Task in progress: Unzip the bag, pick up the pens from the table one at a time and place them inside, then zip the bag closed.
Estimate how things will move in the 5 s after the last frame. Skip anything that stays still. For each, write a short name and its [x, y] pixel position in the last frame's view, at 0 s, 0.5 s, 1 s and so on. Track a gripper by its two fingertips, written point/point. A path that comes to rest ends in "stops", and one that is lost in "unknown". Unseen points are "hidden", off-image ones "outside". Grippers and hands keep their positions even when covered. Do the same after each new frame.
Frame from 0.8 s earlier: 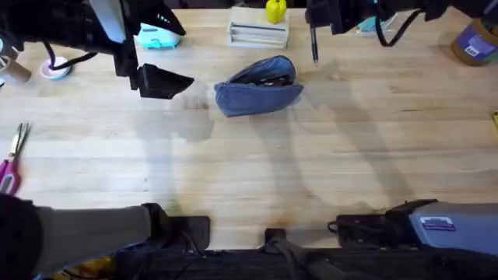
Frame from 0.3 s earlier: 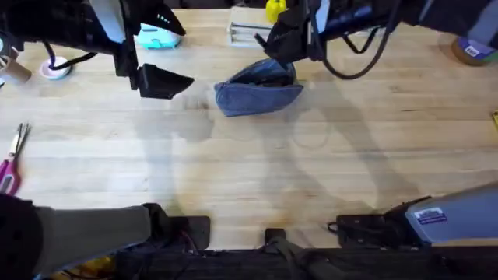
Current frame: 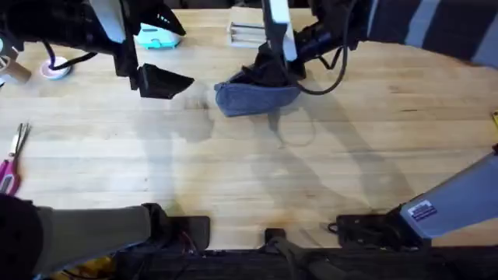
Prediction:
robot's left gripper: [185, 32]/[195, 75] [185, 32]/[195, 75] [185, 32]/[195, 75] [184, 34]/[193, 77] [186, 55]/[193, 87] [195, 67]/[198, 96] [194, 69]/[198, 98] [195, 71]/[197, 100] [195, 71]/[197, 100] [195, 71]/[197, 100] [200, 72]/[202, 100]
robot's right gripper: [253, 74]/[253, 74] [257, 87]/[256, 82] [261, 101]/[253, 67] [260, 90]/[256, 52] [254, 73]/[268, 42] [241, 72]/[262, 50] [204, 93]/[222, 67] [216, 98]/[225, 81] [218, 91]/[219, 89] [218, 89]/[218, 89] [223, 70]/[223, 70]

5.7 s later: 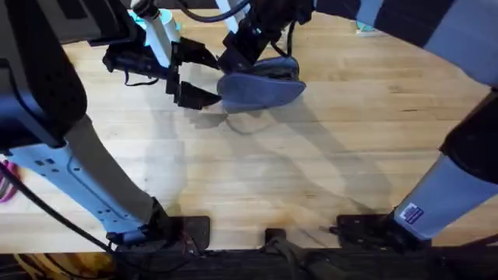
robot's left gripper: [220, 66]/[222, 93] [228, 65]/[229, 91] [229, 76]/[229, 77] [230, 76]/[230, 76] [231, 76]/[231, 76] [233, 77]/[233, 77] [233, 77]/[233, 77] [230, 80]/[230, 80] [229, 80]/[229, 80] [229, 80]/[229, 80] [229, 66]/[230, 94]
robot's right gripper: [224, 66]/[224, 66] [224, 66]/[224, 66] [224, 66]/[224, 66] [254, 60]/[254, 60] [287, 56]/[287, 56] [299, 67]/[299, 67] [298, 68]/[298, 68] [330, 49]/[330, 49] [340, 41]/[340, 41] [348, 16]/[391, 4] [348, 13]/[391, 1]

